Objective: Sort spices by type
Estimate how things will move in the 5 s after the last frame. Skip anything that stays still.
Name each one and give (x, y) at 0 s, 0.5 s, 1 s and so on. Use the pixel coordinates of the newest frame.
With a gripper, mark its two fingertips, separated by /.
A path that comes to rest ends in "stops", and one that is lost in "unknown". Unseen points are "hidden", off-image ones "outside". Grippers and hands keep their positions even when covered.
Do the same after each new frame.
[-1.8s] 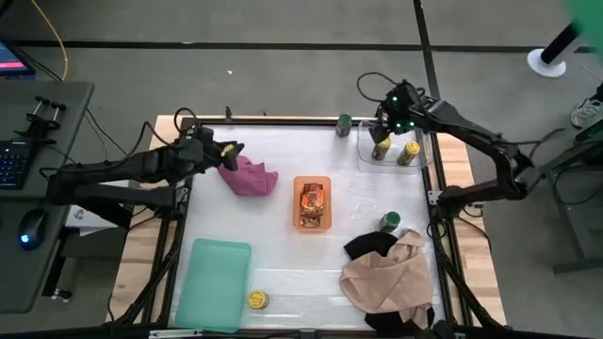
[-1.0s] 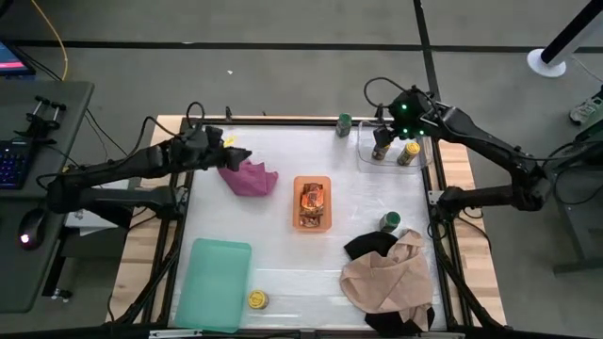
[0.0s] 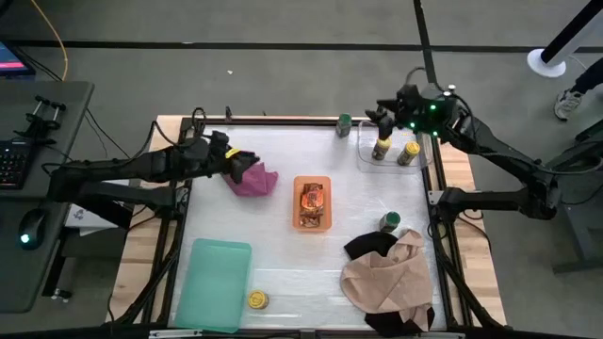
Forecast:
yellow-lidded spice jar: (258, 299) (258, 299) (258, 299) (258, 299) hidden hidden hidden hidden (288, 282) (302, 276) (303, 276)
robot's left gripper: (256, 155)/(260, 159) (253, 237)/(252, 244) (252, 260)/(244, 273) (262, 285)/(249, 306) (267, 289)/(258, 311) (264, 288)/(256, 310) (264, 289)/(256, 311) (260, 287)/(257, 300) (279, 241)/(279, 242) (281, 235)/(280, 243) (270, 243)/(273, 262)
robot's right gripper: (364, 111)/(375, 102) (357, 116)/(365, 108) (349, 148)/(357, 140) (349, 152)/(357, 142) (348, 158)/(356, 147) (349, 159)/(357, 148) (349, 159)/(357, 148) (349, 159)/(357, 148) (357, 146)/(366, 136) (347, 175)/(354, 167) (326, 262)/(337, 254)

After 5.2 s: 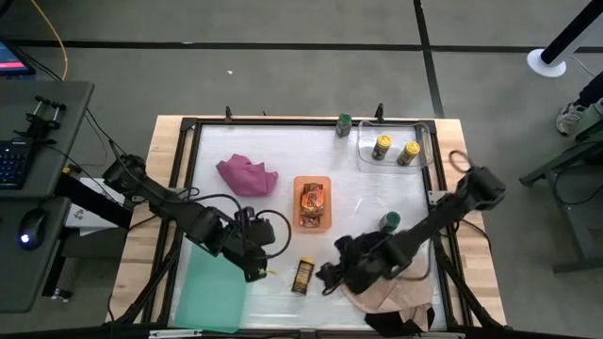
yellow-lidded spice jar: (302, 276) hidden hidden (302, 276) (302, 279) hidden hidden (379, 144) (380, 137) (373, 135) (374, 135)
robot's left gripper: (268, 235)/(272, 253) (257, 207)/(257, 225) (247, 204)/(248, 222) (239, 208)/(241, 224) (239, 209)/(241, 226) (239, 208)/(241, 225) (266, 199)/(268, 215) (294, 162)/(300, 175) (336, 140)/(341, 146) (336, 118)/(342, 128) (327, 112)/(333, 123)
robot's right gripper: (314, 274)/(326, 270) (292, 266)/(309, 266) (299, 275)/(317, 278) (296, 265)/(314, 268) (294, 274)/(311, 277) (300, 268)/(313, 269) (322, 213)/(335, 211) (367, 152)/(378, 153) (372, 137)/(382, 134) (365, 134)/(376, 132) (369, 131)/(379, 131)

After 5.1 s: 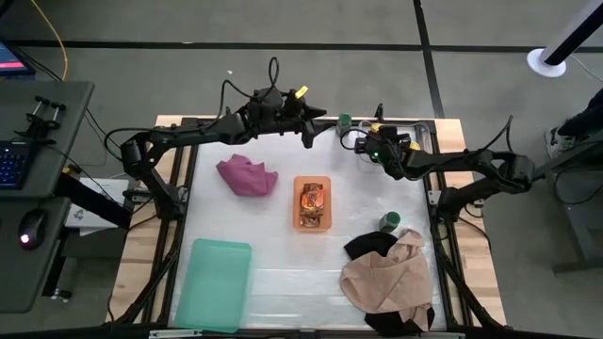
yellow-lidded spice jar: hidden hidden (383, 146) (385, 146) (387, 147) (391, 148) (394, 149) stops
yellow-lidded spice jar: (374, 135) (373, 129) (378, 120) (380, 117) (380, 117) (378, 120) (382, 117) hidden hidden hidden (378, 130)
robot's left gripper: (327, 113)/(333, 123) (326, 114)/(332, 124) (328, 117)/(334, 127) (329, 119)/(335, 130) (327, 123)/(333, 134) (328, 130)/(333, 141) (328, 130)/(333, 141) (328, 130)/(333, 141) (328, 131)/(333, 142) (328, 131)/(333, 142) (323, 137)/(328, 149)
robot's right gripper: (369, 131)/(380, 131) (369, 126)/(380, 124) (372, 116)/(383, 116) (372, 113)/(383, 112) (374, 115)/(385, 113) (376, 121)/(387, 119) (378, 117)/(389, 116) (399, 107)/(410, 108) (394, 115)/(405, 115) (393, 109)/(404, 108) (371, 119)/(381, 119)

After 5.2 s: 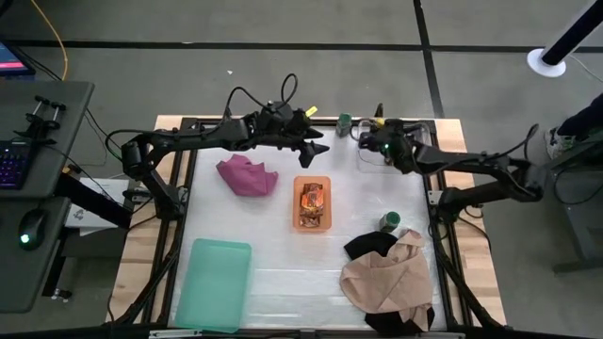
yellow-lidded spice jar: (378, 130) (378, 133) hidden hidden (370, 144) (370, 145) (370, 146) (374, 149) (379, 152) stops
robot's left gripper: (323, 136)/(328, 147) (322, 132)/(328, 144) (322, 133)/(327, 144) (322, 133)/(327, 145) (321, 134)/(326, 146) (320, 135)/(326, 146) (320, 136)/(327, 146) (321, 135)/(327, 146) (320, 136)/(326, 147) (301, 119)/(307, 131) (294, 120)/(301, 131)
robot's right gripper: (371, 126)/(382, 125) (371, 132)/(382, 132) (367, 134)/(383, 133) (361, 123)/(376, 120) (369, 112)/(370, 112) (360, 127)/(360, 127) (364, 129)/(364, 129) (369, 135)/(369, 135) (377, 141)/(377, 141) (352, 110)/(352, 110) (339, 114)/(350, 106)

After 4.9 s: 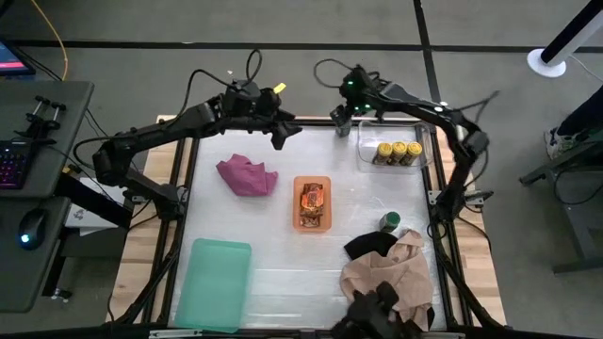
green-lidded spice jar: (344, 125) (344, 125) (344, 125) hidden (309, 158) (305, 186) (301, 206) (300, 206) (300, 207) (265, 211) (238, 237)
robot's left gripper: (295, 117)/(301, 128) (295, 125)/(302, 136) (296, 128)/(303, 139) (293, 142)/(294, 156) (277, 155)/(277, 169) (285, 175)/(286, 191) (299, 200)/(299, 221) (294, 197)/(295, 218) (294, 200)/(295, 212) (260, 210)/(262, 220) (239, 239)/(242, 248)
robot's right gripper: (338, 114)/(346, 108) (334, 120)/(348, 111) (338, 131)/(351, 122) (338, 129)/(346, 124) (316, 141)/(322, 133) (308, 198)/(309, 186) (305, 215)/(305, 202) (301, 214)/(301, 201) (298, 213)/(298, 199) (300, 209)/(304, 183) (289, 208)/(295, 184)

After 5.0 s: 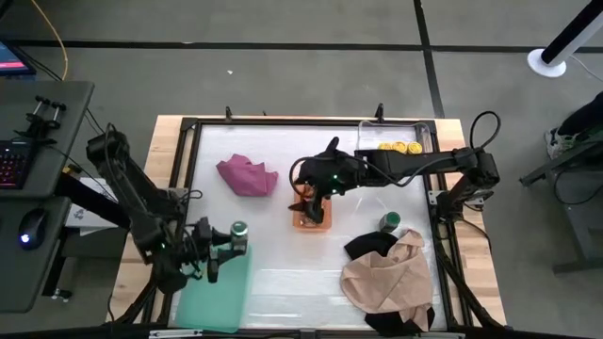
green-lidded spice jar: (238, 237) (234, 256) (236, 255) (237, 254) (237, 254) (237, 254) (236, 252) (236, 251) (236, 250) (237, 249) (239, 245)
robot's left gripper: (239, 239)/(242, 248) (232, 259)/(234, 268) (235, 254)/(238, 263) (237, 252)/(240, 261) (238, 250)/(242, 259) (239, 250)/(242, 259) (241, 242)/(248, 257) (239, 241)/(246, 257) (227, 244)/(230, 263) (230, 257)/(231, 258) (231, 246)/(231, 246)
robot's right gripper: (289, 208)/(295, 184) (275, 226)/(282, 207) (258, 235)/(261, 226) (245, 245)/(245, 245) (240, 247)/(240, 247) (242, 247)/(242, 247) (244, 247)/(244, 247) (245, 245)/(245, 245) (246, 240)/(246, 240) (260, 224)/(260, 224) (261, 220)/(261, 220)

